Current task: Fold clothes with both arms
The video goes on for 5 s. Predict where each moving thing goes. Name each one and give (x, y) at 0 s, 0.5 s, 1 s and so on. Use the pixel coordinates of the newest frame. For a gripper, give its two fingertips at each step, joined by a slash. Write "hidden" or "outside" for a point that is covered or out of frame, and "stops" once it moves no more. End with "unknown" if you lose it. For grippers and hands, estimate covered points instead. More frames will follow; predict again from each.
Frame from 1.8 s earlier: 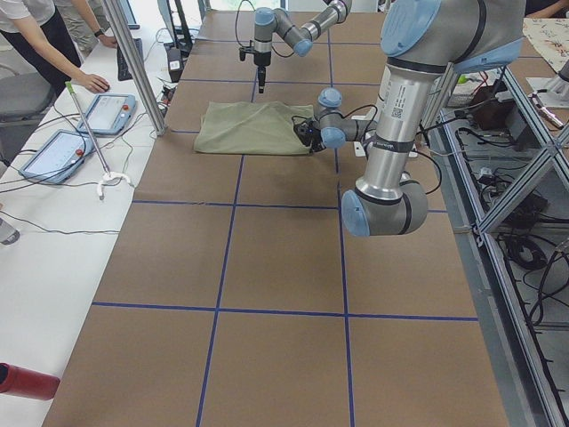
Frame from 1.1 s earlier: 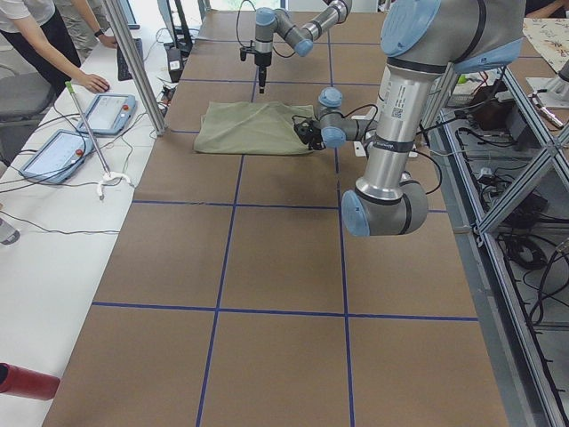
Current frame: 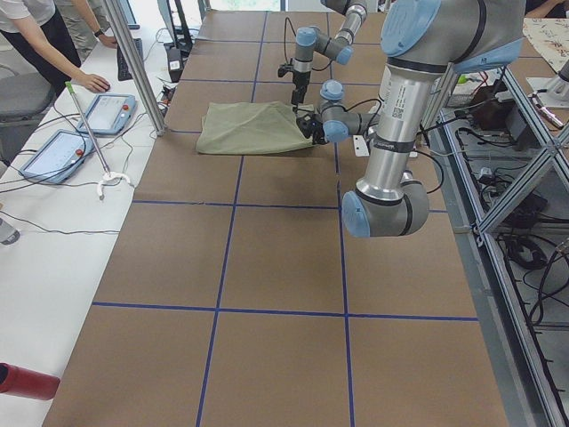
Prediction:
olive green shirt: (256, 128) (256, 128) (256, 128) (256, 128) (256, 128) (257, 128) (261, 128) (266, 127) (273, 128) (280, 130) (274, 131)
robot's left gripper: (314, 144)/(314, 143) (315, 143)/(315, 143) (315, 143)/(315, 142) (315, 142)/(314, 142) (314, 142)/(314, 142) (314, 142)/(314, 142) (314, 142)/(314, 141) (323, 133)/(323, 132) (345, 122)/(344, 122) (336, 121)/(335, 121) (294, 121)/(294, 121)
robot's right gripper: (295, 113)/(301, 105) (303, 116)/(311, 107) (306, 118)/(316, 109) (307, 119)/(317, 110) (309, 119)/(316, 112) (312, 117)/(315, 114) (313, 112)/(314, 112) (317, 107)/(318, 107) (334, 98)/(334, 98) (322, 97)/(322, 97) (291, 95)/(292, 95)

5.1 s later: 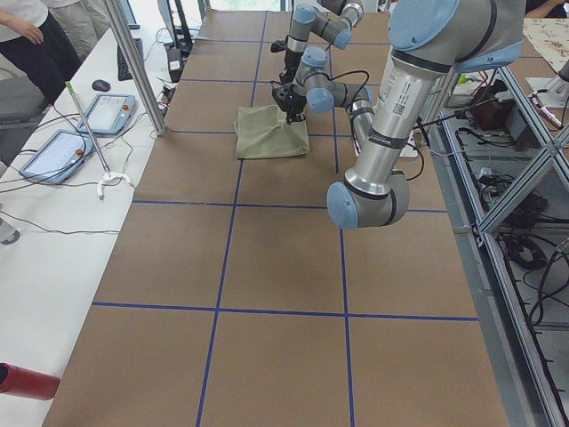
robot's left gripper: (288, 123)/(288, 122) (266, 129)/(266, 128) (246, 133)/(246, 132) (226, 155)/(220, 143) (230, 158)/(224, 139) (228, 164)/(226, 144) (226, 165)/(224, 144) (225, 165)/(223, 145) (223, 165)/(220, 144) (219, 166)/(218, 145) (209, 191)/(216, 169)
robot's right gripper: (286, 95)/(286, 94) (262, 97)/(263, 97) (252, 103)/(252, 103) (236, 103)/(244, 100) (234, 102)/(246, 96) (255, 116)/(262, 107) (267, 129)/(270, 117) (251, 132)/(253, 119) (238, 132)/(240, 119) (224, 120)/(226, 107) (226, 75)/(226, 65)

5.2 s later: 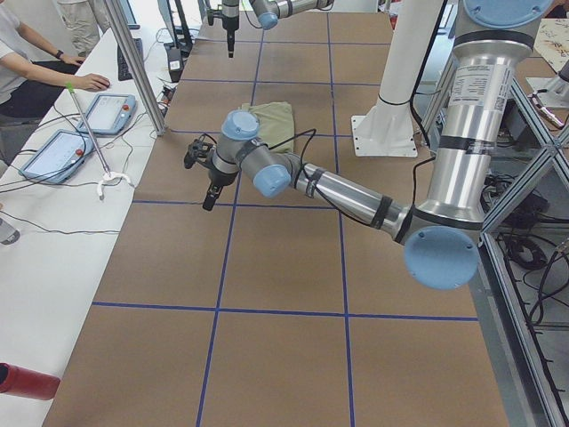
robot's left gripper: (207, 212)/(218, 191) (215, 250)/(230, 227) (221, 264)/(235, 240) (236, 302)/(246, 273) (253, 319)/(264, 289) (263, 315)/(271, 283) (264, 316)/(272, 284) (263, 315)/(271, 284) (264, 314)/(270, 282) (264, 311)/(266, 279) (263, 310)/(265, 278)
robot's right gripper: (233, 56)/(233, 47) (254, 28)/(253, 20) (268, 15)/(267, 8) (271, 13)/(271, 5) (274, 11)/(275, 4) (280, 9)/(281, 3) stops

